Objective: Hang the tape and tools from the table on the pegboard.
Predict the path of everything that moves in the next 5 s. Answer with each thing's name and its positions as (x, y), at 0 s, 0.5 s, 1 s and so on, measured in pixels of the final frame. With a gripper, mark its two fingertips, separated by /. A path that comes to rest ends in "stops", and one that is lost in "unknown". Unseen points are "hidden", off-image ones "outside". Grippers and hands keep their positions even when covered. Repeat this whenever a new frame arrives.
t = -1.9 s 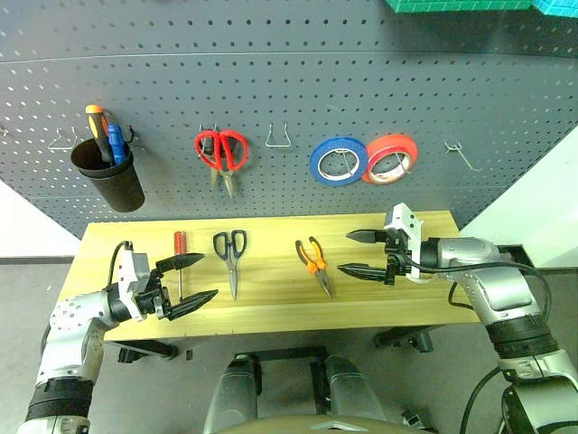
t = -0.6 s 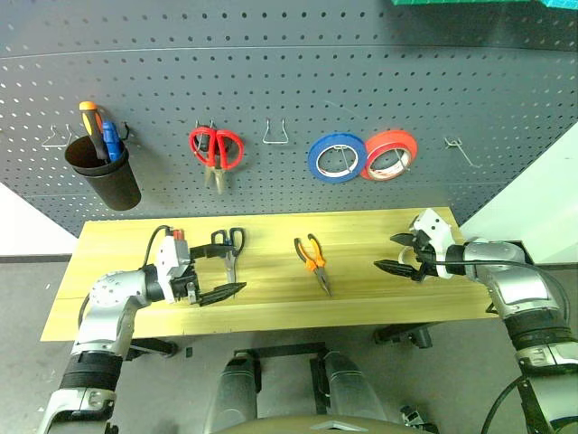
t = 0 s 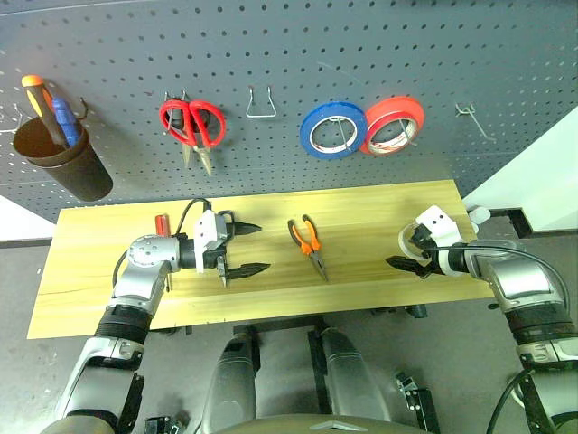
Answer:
white tape roll: (419, 241) (413, 233) (413, 231) (409, 233) (419, 217) (438, 190) (457, 163) (443, 151) (421, 146) (413, 145) (415, 147)
orange-handled pliers: (310, 245) (304, 241) (303, 240) (303, 240) (301, 243) (298, 250) (294, 256) (293, 257) (294, 258) stops
blue-handled scissors: (219, 243) (212, 241) (211, 241) (211, 241) (210, 245) (209, 253) (208, 261) (207, 263) (207, 263) (209, 263) (212, 263)
red-handled screwdriver: (164, 246) (155, 245) (154, 245) (154, 245) (154, 251) (154, 260) (154, 269) (154, 271) (155, 271) stops
left gripper: (263, 229)/(271, 265) (278, 227)/(285, 263) (280, 226)/(286, 264) (278, 229)/(285, 266) (271, 218)/(279, 258) (264, 199)/(273, 242) (257, 180)/(266, 227) (255, 167)/(268, 210) (250, 164)/(267, 203) (241, 175)/(260, 212) (224, 204)/(244, 235)
right gripper: (409, 239)/(386, 260) (417, 233)/(395, 254) (409, 232)/(392, 252) (398, 237)/(394, 248) (406, 223)/(402, 232) (422, 199)/(416, 207) (439, 175)/(430, 182) (428, 162)/(419, 168) (407, 154)/(399, 161) (402, 163)/(384, 184) (376, 200)/(351, 225)

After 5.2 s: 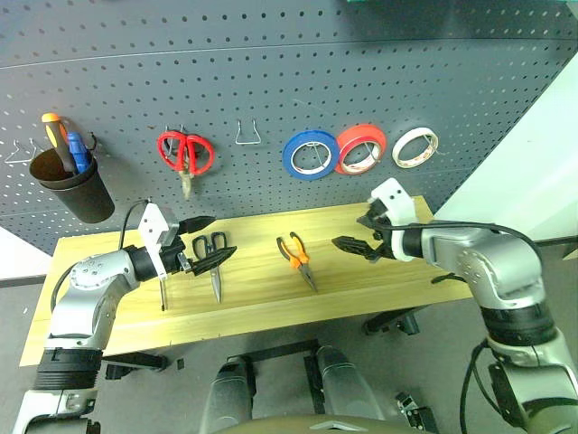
white tape roll: (415, 147) (431, 142) (449, 137) (452, 134) (456, 132) (459, 130) (459, 130) (459, 130) (460, 131) (458, 133) (452, 142)
orange-handled pliers: (297, 260) (302, 257) (306, 253) (307, 250) (308, 248) (309, 247) (308, 247) (307, 248) (306, 248) (303, 241) (291, 193)
blue-handled scissors: (212, 263) (215, 256) (218, 249) (218, 248) (217, 246) (217, 245) (217, 245) (217, 245) (217, 245) (217, 246) (218, 252)
red-handled screwdriver: (160, 269) (162, 261) (164, 253) (163, 251) (162, 249) (162, 248) (161, 248) (161, 248) (161, 248) (161, 249) (164, 254)
left gripper: (216, 219)/(237, 248) (206, 240)/(223, 272) (199, 255)/(211, 291) (198, 252)/(210, 289) (197, 250)/(209, 287) (196, 249)/(208, 286) (195, 251)/(208, 288) (195, 252)/(208, 288) (194, 254)/(207, 290) (196, 248)/(210, 285) (195, 224)/(211, 261)
right gripper: (357, 220)/(331, 241) (326, 222)/(307, 238) (304, 226)/(291, 237) (309, 223)/(294, 235) (314, 221)/(298, 232) (317, 222)/(301, 235) (310, 229)/(295, 248) (301, 230)/(290, 255) (297, 235)/(293, 256) (301, 236)/(296, 247) (297, 190)/(283, 204)

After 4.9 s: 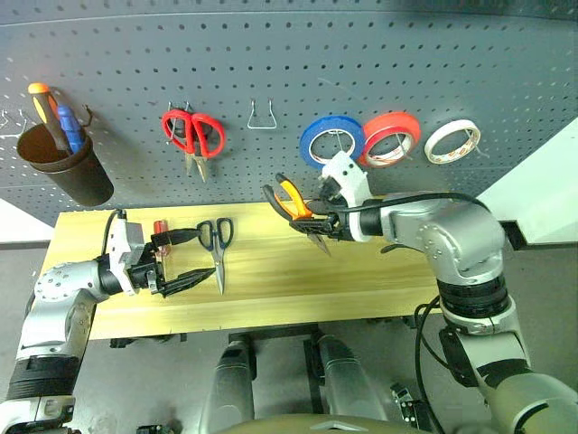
white tape roll: (452, 142) hidden hidden (430, 169) (429, 170) (428, 170) (430, 170) (433, 170) (431, 168) (434, 164) (444, 154)
orange-handled pliers: (296, 212) (268, 114) (248, 66) (249, 82) (258, 98) (271, 129) (273, 138) (272, 138) (270, 137) (269, 133) (271, 121)
blue-handled scissors: (217, 250) (221, 259) (224, 265) (224, 265) (225, 266) (223, 266) (224, 266) (225, 266) (224, 265) (225, 263) (224, 256)
red-handled screwdriver: (163, 252) (169, 260) (173, 266) (173, 267) (174, 267) (173, 267) (174, 267) (174, 267) hidden (174, 263) (173, 257)
left gripper: (201, 231)/(216, 269) (170, 193)/(194, 229) (149, 167)/(180, 200) (157, 171)/(188, 200) (161, 175)/(191, 204) (164, 178)/(194, 208) (165, 184)/(195, 212) (163, 208)/(196, 228) (181, 242)/(219, 255) (197, 260)/(240, 262) (198, 262)/(240, 266)
right gripper: (303, 209)/(290, 223) (274, 116)/(257, 127) (252, 67)/(232, 76) (251, 87)/(237, 95) (263, 106)/(251, 112) (280, 128)/(265, 135) (297, 106)/(269, 121) (313, 184)/(289, 208) (325, 223)/(324, 261) (332, 226)/(338, 265) (331, 224)/(337, 262)

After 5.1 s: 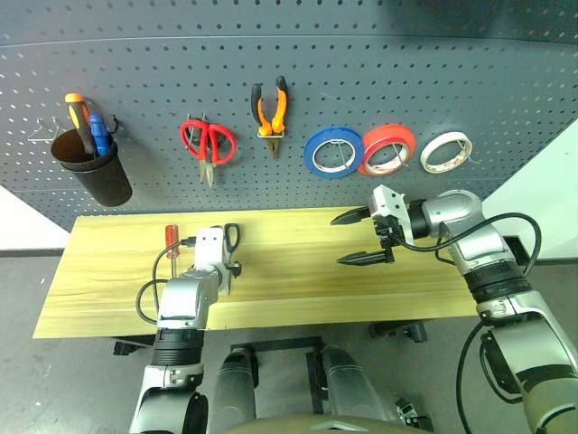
white tape roll: (446, 152) (452, 145) (454, 141) (453, 140) (453, 143) (450, 150) (443, 156) (442, 160) (439, 166) hidden hidden
orange-handled pliers: (271, 118) (269, 109) (268, 104) (266, 104) (269, 107) (273, 113) (272, 120) (274, 127) (277, 134) (279, 139) (277, 141)
blue-handled scissors: (224, 254) (222, 250) (219, 247) (206, 245) (196, 244) (197, 239) (201, 238) (199, 231) (183, 202) (190, 183) (208, 179)
red-handled screwdriver: (172, 256) (169, 251) (168, 250) (167, 250) (168, 251) (171, 253) (172, 257) (174, 259) (179, 263) (183, 265) hidden
left gripper: (198, 262)/(238, 267) (206, 260)/(234, 261) (213, 257)/(228, 257) (202, 255)/(212, 256) (188, 257)/(198, 259) (188, 256)/(198, 259) (191, 255)/(201, 258) (191, 245)/(200, 248) (181, 216)/(191, 220) (189, 198)/(199, 203) (204, 194)/(214, 198)
right gripper: (331, 223)/(337, 261) (327, 225)/(332, 262) (327, 226)/(329, 263) (330, 224)/(332, 262) (330, 221)/(332, 259) (328, 215)/(330, 254) (328, 213)/(330, 252) (327, 213)/(328, 252) (330, 180)/(329, 223) (334, 164)/(332, 208) (340, 165)/(336, 208)

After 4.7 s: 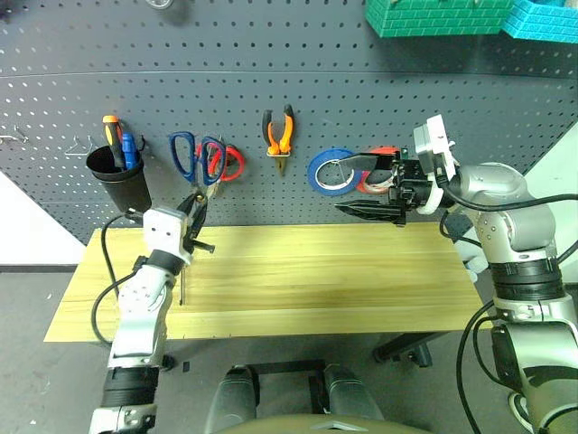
white tape roll: hidden hidden hidden hidden hidden hidden (462, 156) (471, 145) (475, 141) (468, 136) (460, 140)
orange-handled pliers: (279, 140) (276, 141) (272, 141) (268, 142) (273, 136) (281, 129) (285, 116) (283, 101) (283, 95) (273, 95) (271, 100)
blue-handled scissors: (198, 177) (214, 179) (214, 179) (209, 177) (214, 171) (219, 164) (218, 153) (214, 143) (211, 139) (199, 141) (199, 146)
red-handled screwdriver: (183, 266) hidden hidden hidden (179, 264) (182, 258) (181, 250) (176, 242) (174, 240) (169, 248) (169, 269)
left gripper: (196, 193)/(206, 197) (210, 196)/(219, 199) (201, 187)/(225, 196) (187, 176)/(229, 191) (161, 205)/(205, 214) (145, 237)/(190, 238) (135, 246)/(180, 243) (143, 235)/(184, 234) (156, 230)/(184, 229) (160, 235)/(176, 235) (172, 252)/(180, 255)
right gripper: (337, 162)/(334, 205) (341, 167)/(338, 211) (346, 167)/(341, 210) (350, 165)/(345, 208) (325, 187)/(321, 227) (294, 214)/(290, 250) (273, 226)/(266, 259) (273, 216)/(263, 248) (281, 213)/(270, 245) (295, 211)/(284, 242) (298, 201)/(290, 237)

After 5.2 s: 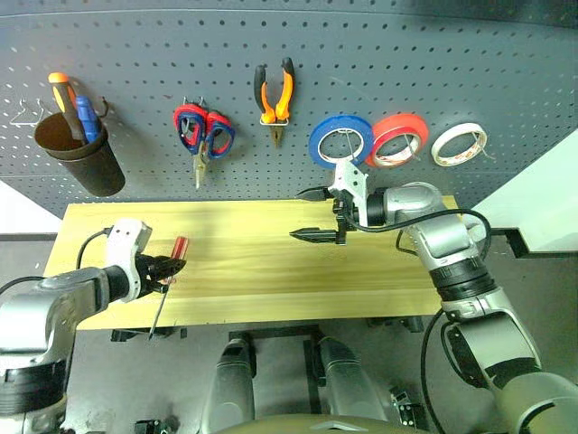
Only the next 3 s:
white tape roll: (459, 145) (448, 161) hidden hidden hidden hidden (436, 172)
orange-handled pliers: (275, 103) (280, 123) (279, 130) (279, 136) stops
blue-handled scissors: (203, 148) (218, 161) (218, 166) (220, 171) stops
red-handled screwdriver: (172, 279) (164, 219) (125, 159) (79, 102) (87, 111) (101, 144) (101, 151)
left gripper: (181, 259)/(185, 264) (166, 202)/(177, 208) (120, 140)/(136, 145) (66, 81)/(88, 84) (69, 89)/(93, 92) (85, 112)/(129, 127) (151, 195)/(180, 224)
right gripper: (295, 196)/(289, 234) (310, 172)/(307, 214) (312, 153)/(308, 195) (312, 141)/(307, 183) (314, 139)/(308, 182) (324, 151)/(316, 191) (333, 196)/(324, 233)

